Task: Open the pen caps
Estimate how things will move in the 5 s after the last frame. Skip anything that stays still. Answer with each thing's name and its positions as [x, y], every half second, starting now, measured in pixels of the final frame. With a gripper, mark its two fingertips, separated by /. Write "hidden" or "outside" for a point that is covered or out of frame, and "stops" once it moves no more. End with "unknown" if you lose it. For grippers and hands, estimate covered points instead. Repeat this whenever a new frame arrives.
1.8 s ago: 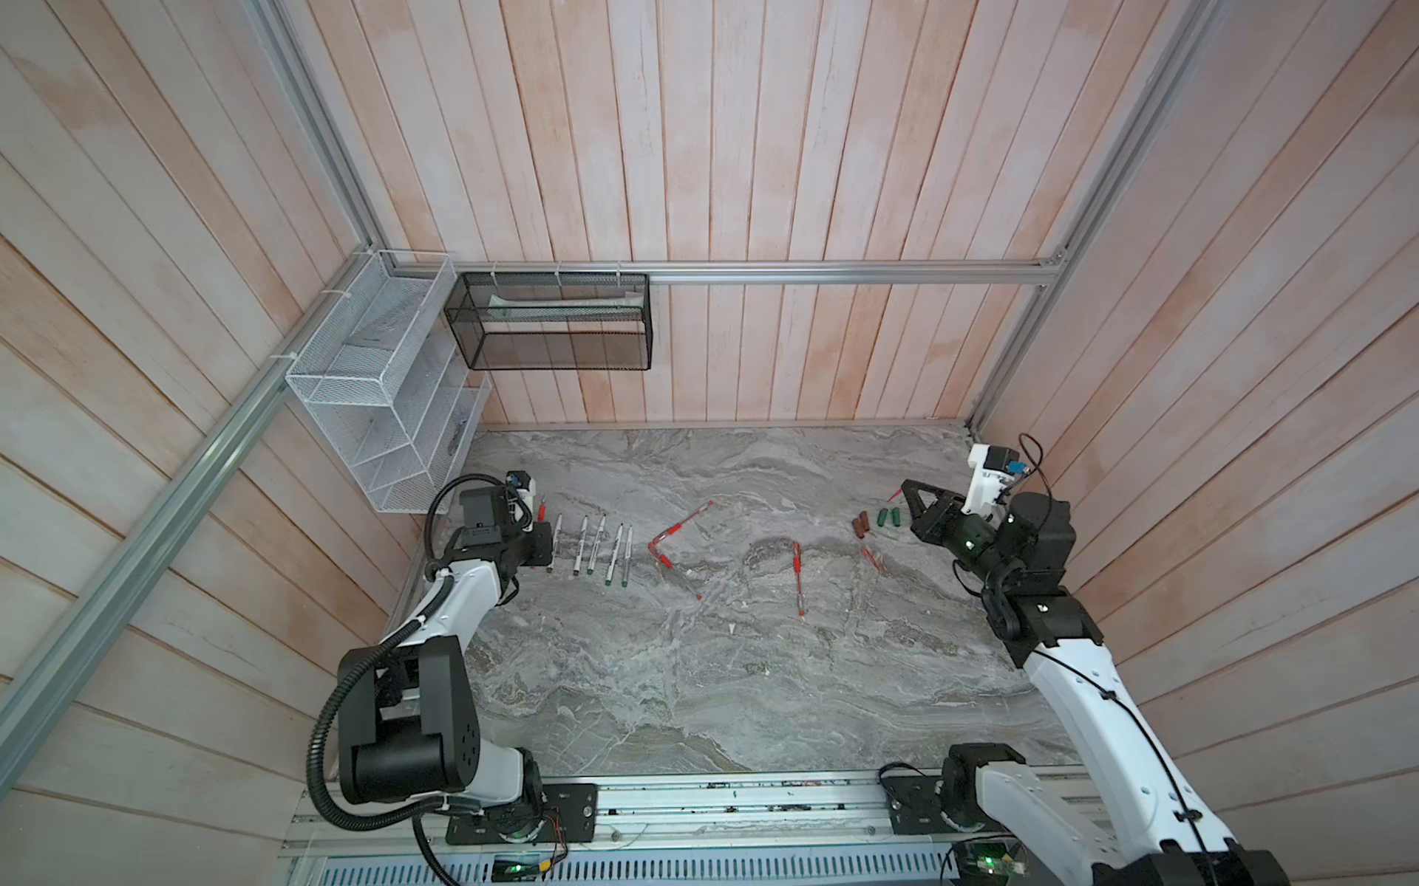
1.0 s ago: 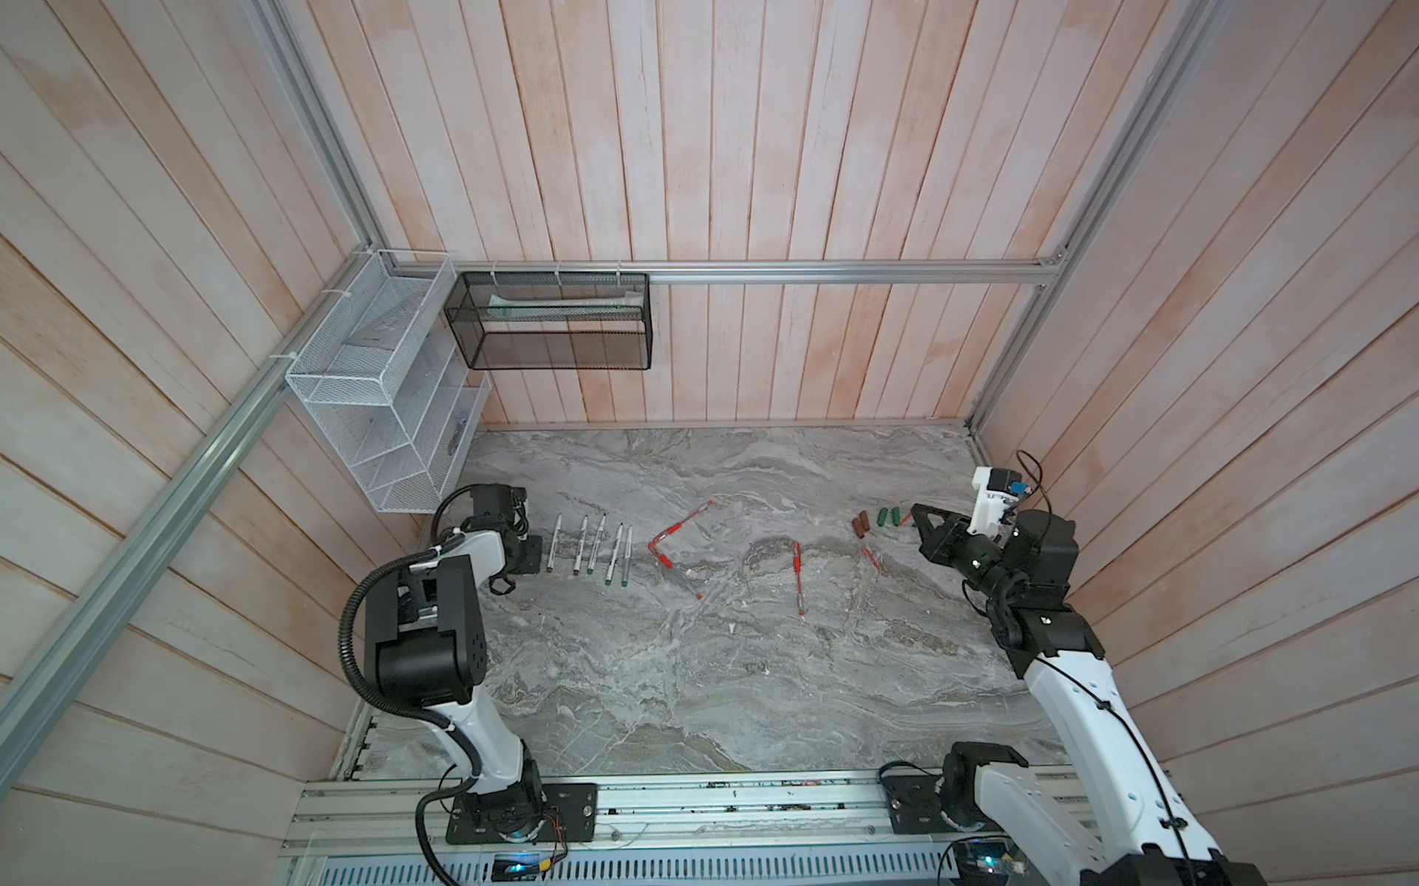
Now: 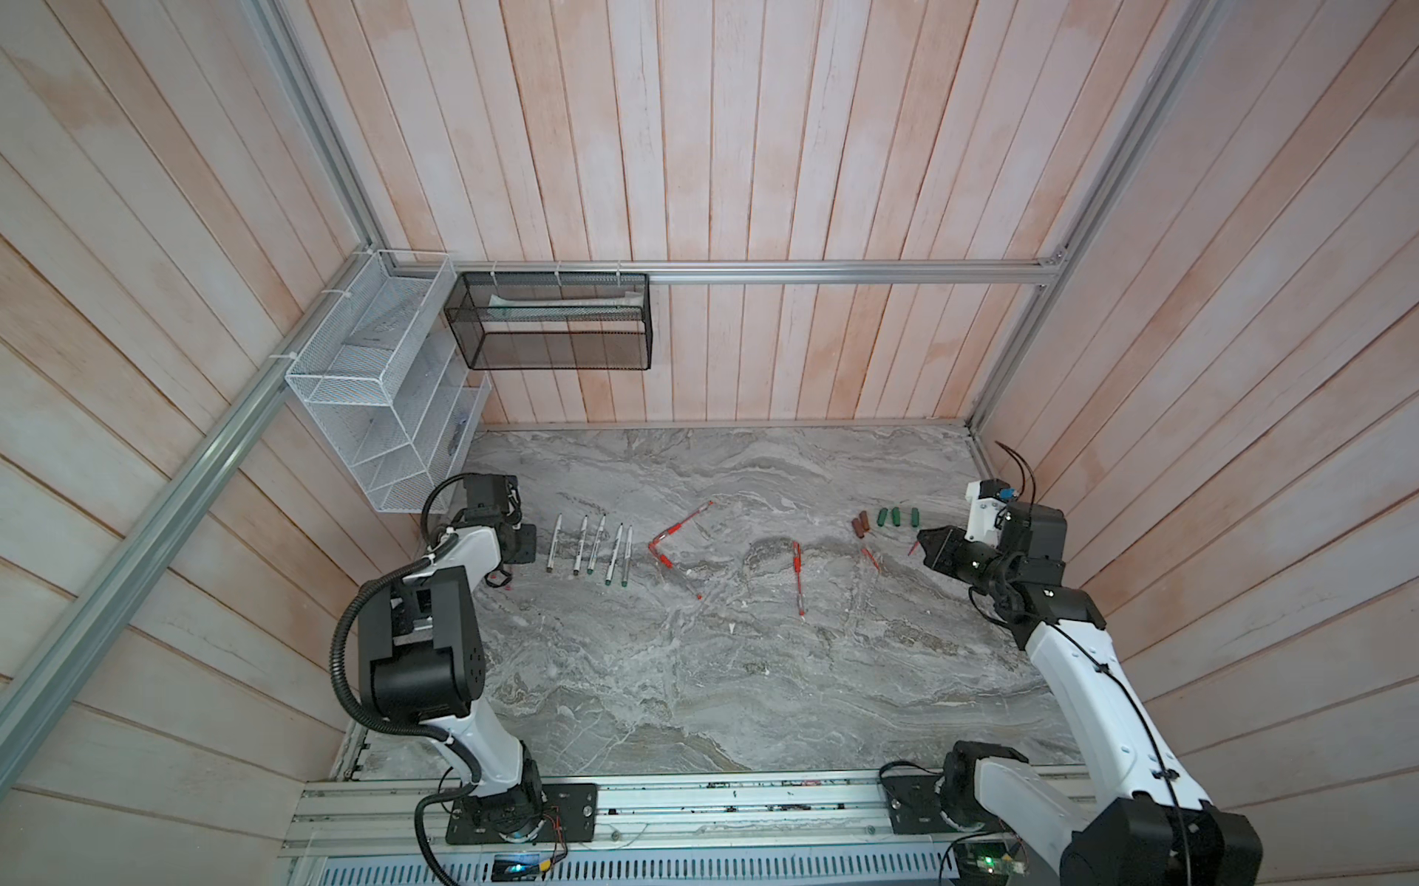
red pen cap: [914, 545] [910, 556] [898, 563] [880, 565] [879, 560] [878, 558] [878, 558] [878, 558] [878, 558] [878, 558] hidden
red and clear pen: [798, 580] [798, 580] [798, 580] [798, 580] [798, 580] [798, 580] [798, 580] [798, 580] [792, 564] [766, 544] [722, 533]
red pen cap: [796, 554] [796, 554] [796, 554] [796, 554] [796, 554] [796, 554] [796, 554] [796, 554] [791, 539] [768, 516] [729, 502]
robot's left gripper: [505, 545]/[521, 545] [515, 530]/[553, 528] [531, 538]/[576, 538] [531, 532]/[576, 532] [530, 532]/[575, 531] [529, 532]/[575, 531] [529, 532]/[574, 531] [528, 533]/[573, 531] [530, 533]/[574, 530] [571, 523]/[599, 521] [633, 532]/[648, 534]
robot's right gripper: [922, 534]/[925, 536] [924, 552]/[928, 553] [902, 548]/[906, 549] [884, 551]/[888, 552] [877, 538]/[888, 539] [811, 532]/[824, 533] [788, 549]/[800, 550] [790, 545]/[797, 546] [790, 536]/[794, 536] [770, 493]/[773, 494] [735, 482]/[736, 483]

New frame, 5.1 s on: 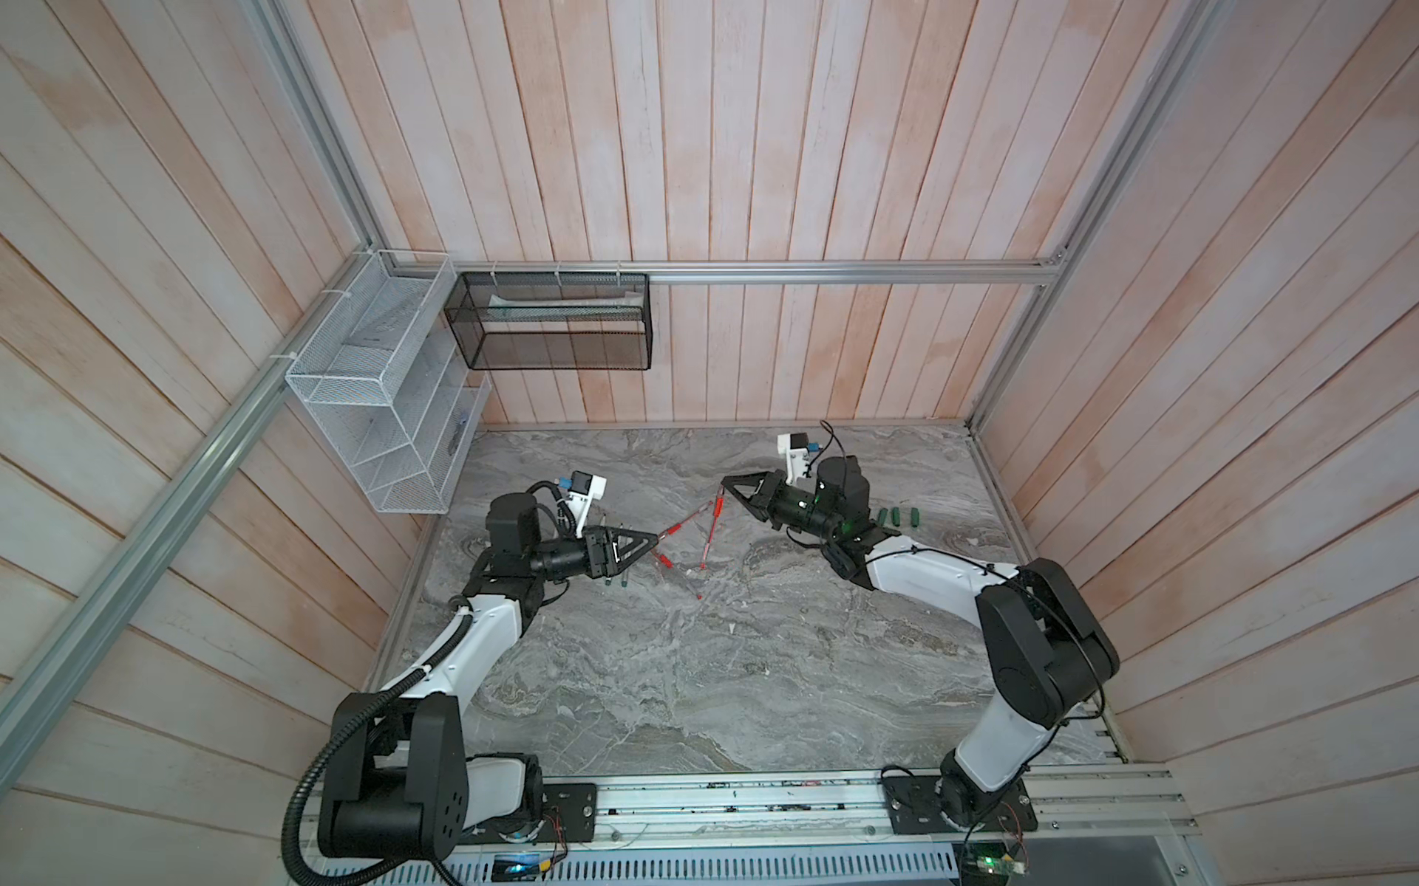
red and clear pen: [712, 532] [678, 543] [672, 545] [670, 549] [670, 549] [670, 552] [667, 534] [670, 536] [681, 569] [673, 563] [665, 557]
red pen cap: [721, 501] [687, 507] [677, 507] [676, 512] [676, 514] [676, 514] [674, 496] [683, 496] [698, 534] [689, 529] [680, 524]
robot's left gripper: [643, 537]/[657, 540] [671, 541]/[677, 541] [677, 540]/[678, 540] [675, 546]/[676, 546] [675, 547]/[676, 547] [675, 547]/[676, 547] [673, 533]/[674, 533] [674, 533]/[675, 534] [681, 570]/[683, 570] [666, 550]/[667, 550] [665, 547]/[666, 547]
robot's right gripper: [724, 481]/[725, 482] [691, 488]/[691, 489] [679, 492]/[680, 493] [675, 496]/[678, 500] [672, 499]/[673, 501] [670, 500]/[672, 501] [676, 478]/[677, 480] [692, 473]/[692, 475] [767, 412]/[767, 412] [710, 465]/[714, 470] [677, 502]/[680, 504]

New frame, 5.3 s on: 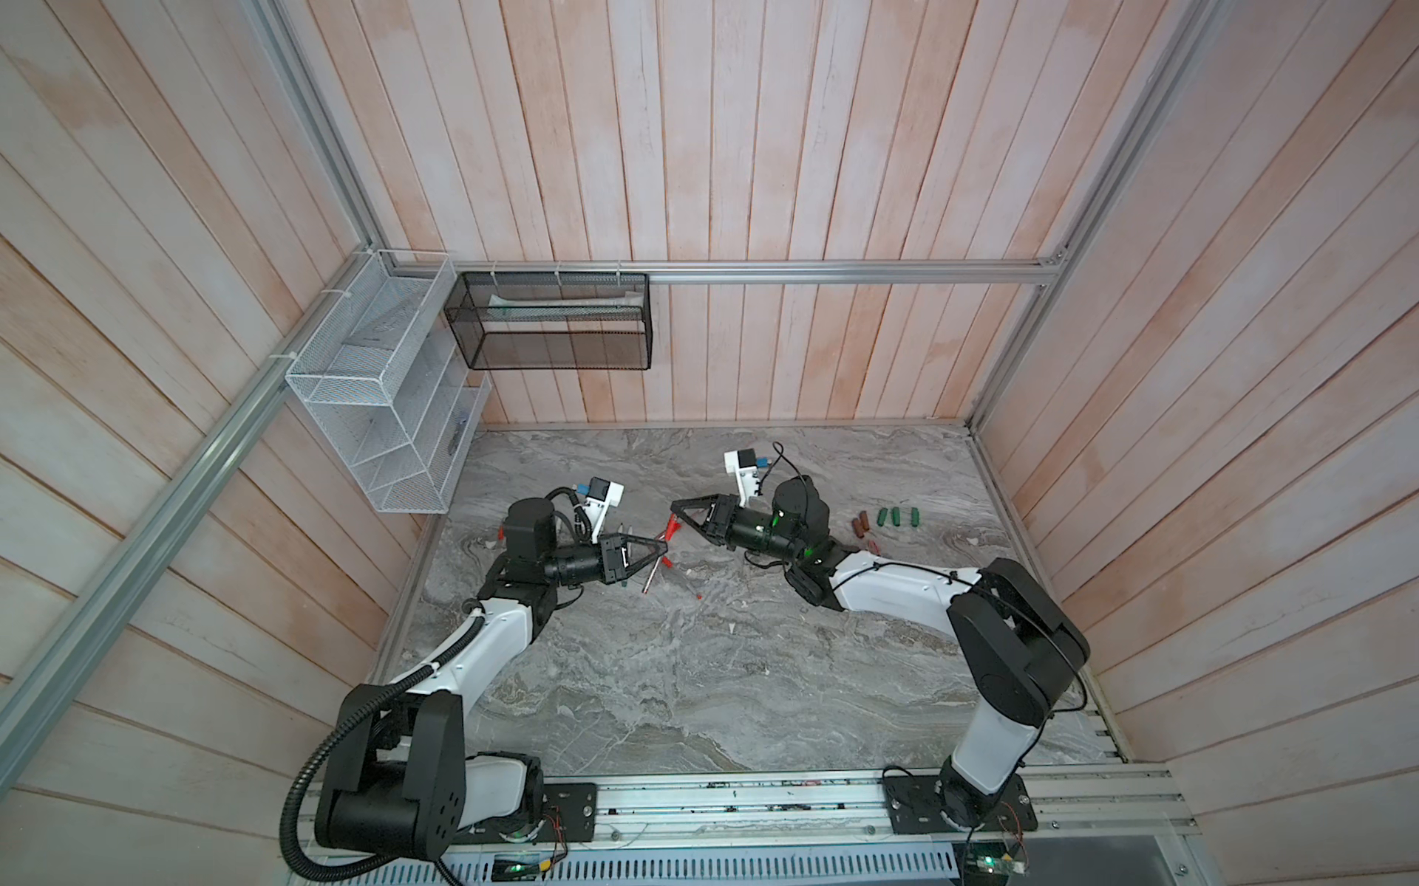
red and clear pen: [661, 554] [649, 549] [637, 544] [576, 541] [547, 544] hidden hidden hidden [525, 569] stops
red pen cap: [674, 521] [740, 484] [805, 448] [871, 476] [899, 526] [910, 544] [916, 550] [918, 552] [926, 554] [923, 551] [906, 554]
robot's left gripper: [665, 547]/[666, 547] [670, 554]/[670, 554] [652, 546]/[653, 546] [571, 532]/[574, 532] [532, 541]/[535, 541] [527, 557]/[530, 557] [525, 562]/[528, 562] [522, 563]/[528, 562] [511, 551]/[535, 550] [503, 524]/[548, 522] [519, 529]/[569, 529]
robot's right gripper: [672, 507]/[674, 509] [744, 439]/[744, 440] [820, 418]/[820, 419] [882, 464]/[884, 465] [905, 518]/[907, 519] [926, 538]/[928, 539] [925, 538]/[927, 539] [925, 542]/[927, 544] [932, 544]/[934, 546] [927, 536]/[930, 538] [903, 544]/[906, 545]

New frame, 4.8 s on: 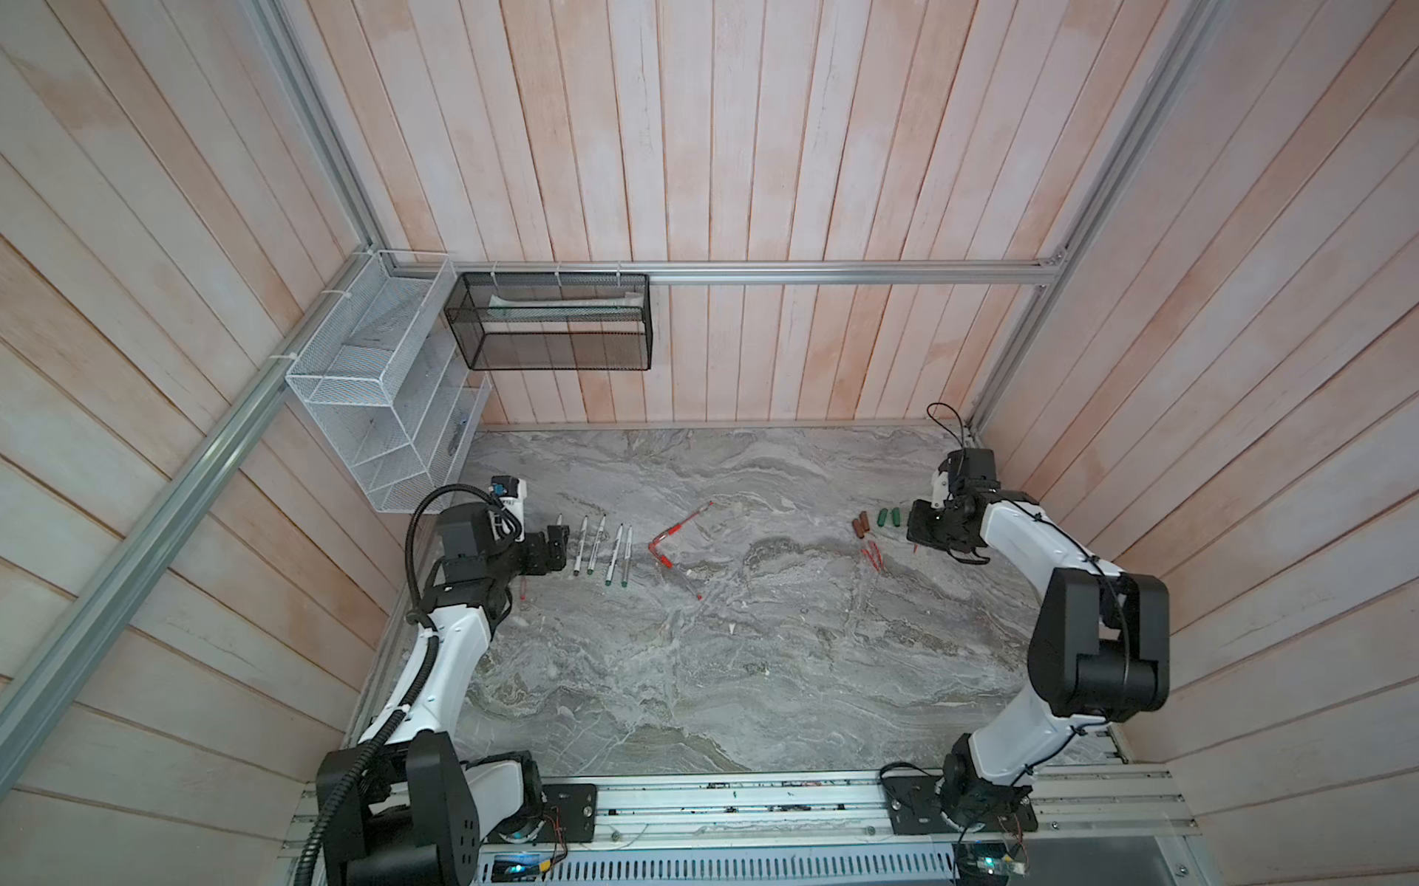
red and clear pen: [676, 574] [676, 574] [676, 574] [676, 574] [676, 574] [676, 574] [676, 574] [676, 574] [676, 574] [694, 594] [724, 627]
robot's right gripper: [915, 533]/[918, 534] [899, 556]/[902, 556] [893, 553]/[901, 554] [896, 528]/[912, 531] [848, 506]/[876, 510] [784, 511]/[813, 511] [728, 516]/[751, 513] [671, 534]/[691, 527] [650, 548]/[664, 542] [660, 565]/[667, 562] [701, 605]/[707, 602]

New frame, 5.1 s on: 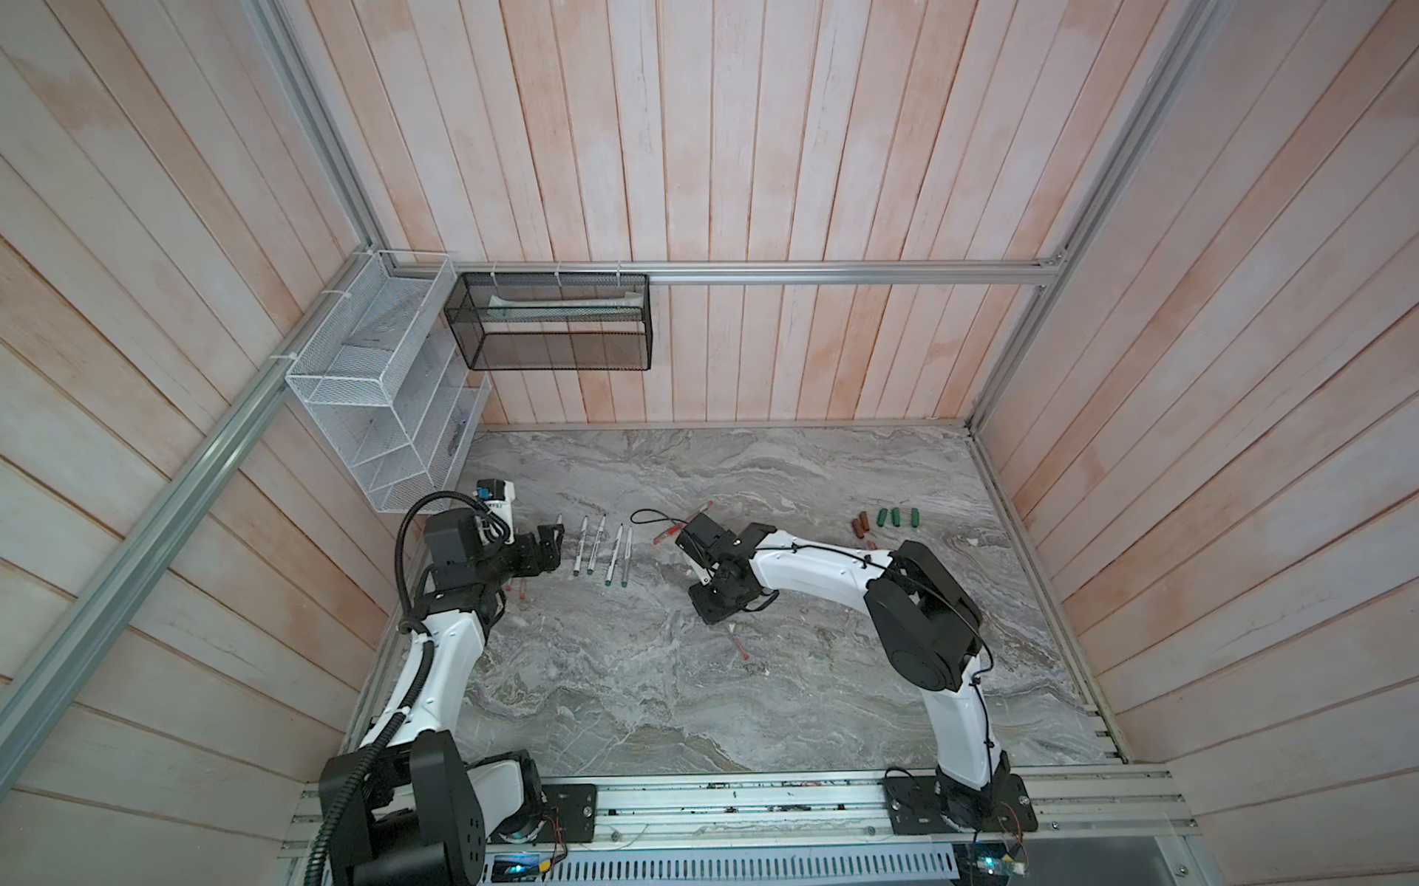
red and clear pen: [730, 633] [733, 637] [732, 633] [736, 574] [696, 560] [680, 562] [665, 564] [659, 565] [661, 563] [666, 566] [663, 595]
red pen cap: hidden [716, 614] [716, 609] [727, 547] [698, 529] [684, 528] [669, 526] [663, 527] [669, 520] [695, 501] [807, 436]
robot's left gripper: [513, 532]/[561, 528] [514, 531]/[563, 528] [514, 531]/[562, 528] [537, 529]/[579, 527] [615, 540]/[634, 543] [648, 552]/[658, 556] [664, 554]/[665, 554] [664, 554]/[666, 555] [664, 554]/[665, 554] [677, 567]/[678, 568] [676, 589]/[678, 589]
robot's right gripper: [709, 613]/[716, 609] [698, 607]/[713, 600] [706, 598]/[709, 596] [717, 532]/[721, 531] [699, 519]/[700, 519] [666, 523]/[667, 523] [662, 520]/[663, 520] [661, 519]/[664, 521] [659, 515]/[661, 516] [718, 461]/[719, 462] [815, 424]/[816, 426]

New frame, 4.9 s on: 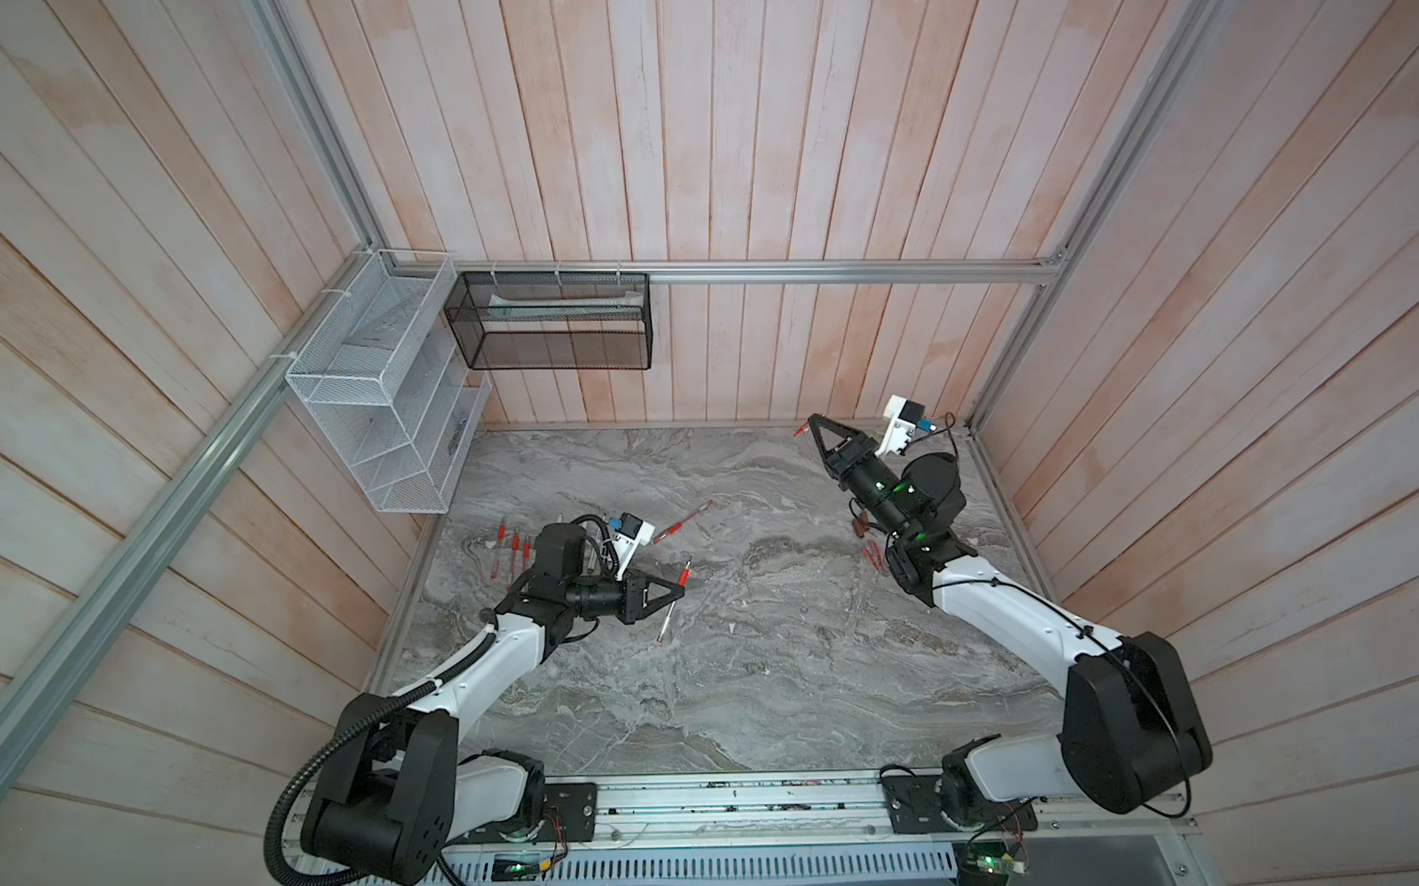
red and clear pen: [674, 600] [594, 563] [550, 545] hidden hidden hidden hidden hidden hidden hidden hidden
red pen cap: [800, 430] [847, 474] [872, 522] [883, 538] [887, 539] [895, 546] [903, 553] [911, 561] stops
robot's left gripper: [681, 590]/[682, 591] [597, 557]/[599, 557] [544, 534]/[548, 534] [534, 559]/[537, 559] [532, 565]/[535, 565] [525, 562]/[537, 561] [521, 542]/[547, 541] [536, 537]/[569, 538] stops
robot's right gripper: [812, 418]/[813, 420] [858, 464]/[859, 465] [877, 510]/[880, 511] [889, 526]/[892, 527] [894, 526]/[897, 527] [902, 533]/[905, 534] [907, 531]/[911, 532] [918, 548]/[922, 549] [917, 553]/[921, 554] [912, 561]/[916, 562] [910, 548]/[921, 551]

